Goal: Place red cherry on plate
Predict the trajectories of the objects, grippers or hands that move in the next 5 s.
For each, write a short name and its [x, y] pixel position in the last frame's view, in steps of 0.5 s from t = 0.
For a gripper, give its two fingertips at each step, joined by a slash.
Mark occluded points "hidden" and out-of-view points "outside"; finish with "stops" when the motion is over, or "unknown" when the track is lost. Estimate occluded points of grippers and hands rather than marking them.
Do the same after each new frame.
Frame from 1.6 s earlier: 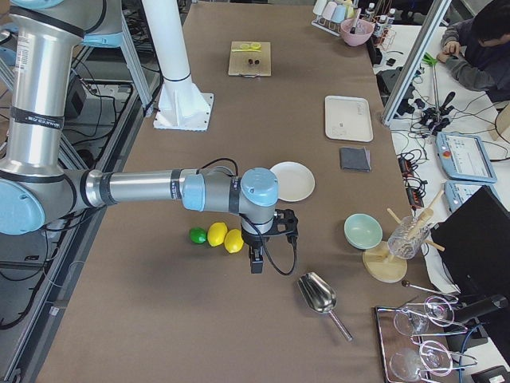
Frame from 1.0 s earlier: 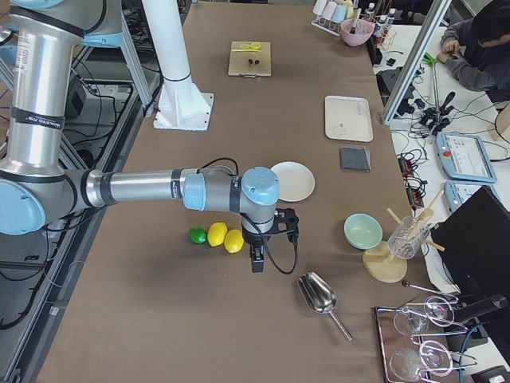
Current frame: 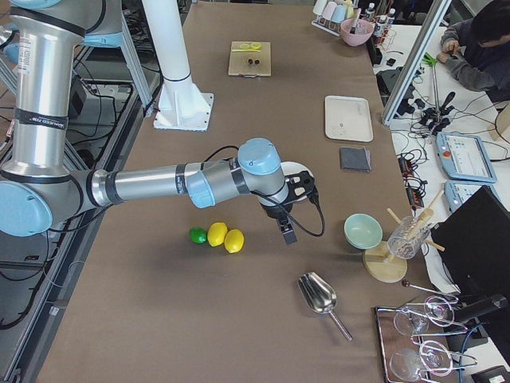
round white plate: [291, 181] [291, 181] [291, 181] [291, 178] [291, 174] [292, 157] [295, 119] [281, 104] [275, 100] stops
robot's right gripper: [292, 201]/[302, 226] [293, 181]/[299, 204] [289, 186]/[290, 206] [286, 193]/[285, 208] [287, 194]/[286, 199] [292, 174]/[292, 175] [291, 137]/[290, 138] [273, 111]/[273, 112] [269, 111]/[268, 113] [274, 104]/[272, 114] [291, 103]/[288, 119]

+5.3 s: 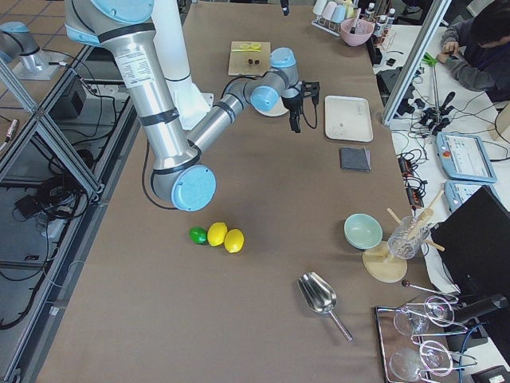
dark red cherry pair: [253, 61] [253, 61] [253, 61] [253, 61] [253, 61] [254, 61] [255, 61] [261, 70] [269, 80] [272, 88] [274, 95]
robot's left gripper: [286, 10]/[285, 13] [270, 29]/[267, 33] [258, 45]/[255, 49] [252, 52]/[250, 54] [250, 55]/[248, 57] [249, 56]/[248, 58] [249, 56]/[249, 56] [253, 57]/[253, 57] [263, 72]/[263, 72] [273, 84]/[273, 84] [275, 82]/[273, 86]
robot's right gripper: [299, 116]/[298, 132] [301, 145]/[303, 164] [298, 161]/[301, 181] [298, 163]/[301, 183] [298, 164]/[301, 184] [298, 164]/[301, 184] [298, 164]/[301, 184] [298, 165]/[301, 185] [297, 169]/[299, 189] [297, 169]/[299, 190] [295, 173]/[297, 193]

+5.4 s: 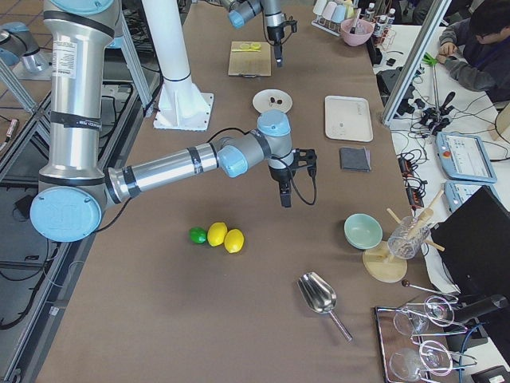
robot's left gripper: [279, 60]/[278, 66] [297, 16]/[294, 25] outside outside outside stops
robot's right gripper: [288, 184]/[289, 205] [279, 201]/[282, 223] [270, 229]/[277, 253] [262, 234]/[269, 261] [260, 238]/[266, 265] [258, 242]/[264, 269] [256, 244]/[262, 271] stops

